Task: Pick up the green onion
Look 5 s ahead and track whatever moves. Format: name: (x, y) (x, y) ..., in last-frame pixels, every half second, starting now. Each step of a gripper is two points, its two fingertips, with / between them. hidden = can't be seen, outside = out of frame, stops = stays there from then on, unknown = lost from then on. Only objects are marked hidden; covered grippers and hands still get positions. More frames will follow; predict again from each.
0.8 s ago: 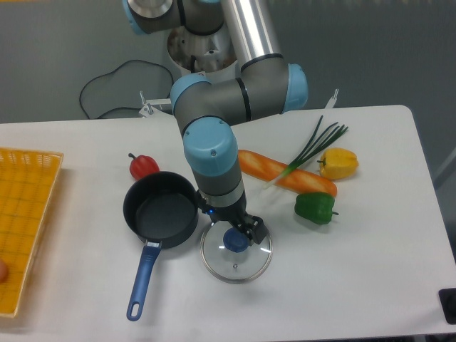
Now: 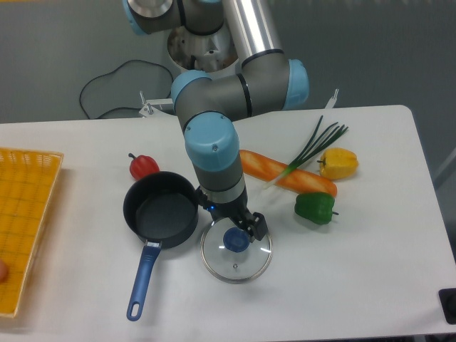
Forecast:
gripper: (253, 239)/(219, 219) (251, 229)/(217, 209) (250, 226)/(214, 210) (255, 227)/(221, 209) (268, 218)/(240, 193) (278, 209)/(249, 185) (289, 192)/(261, 169) (290, 193)/(263, 168) (289, 191)/(263, 166) (286, 195)/(261, 170) (282, 197)/(259, 173)

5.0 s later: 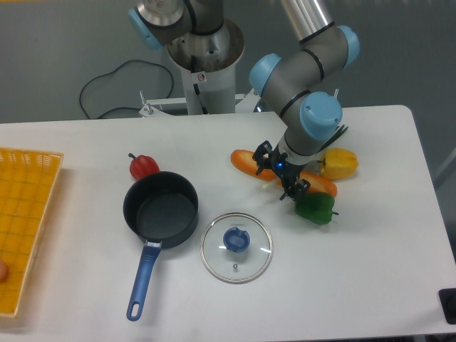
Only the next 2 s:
gripper: (282, 197)/(259, 173) (275, 191)/(266, 182) (271, 187)/(269, 186) (274, 185)/(273, 184) (271, 181)/(270, 180)

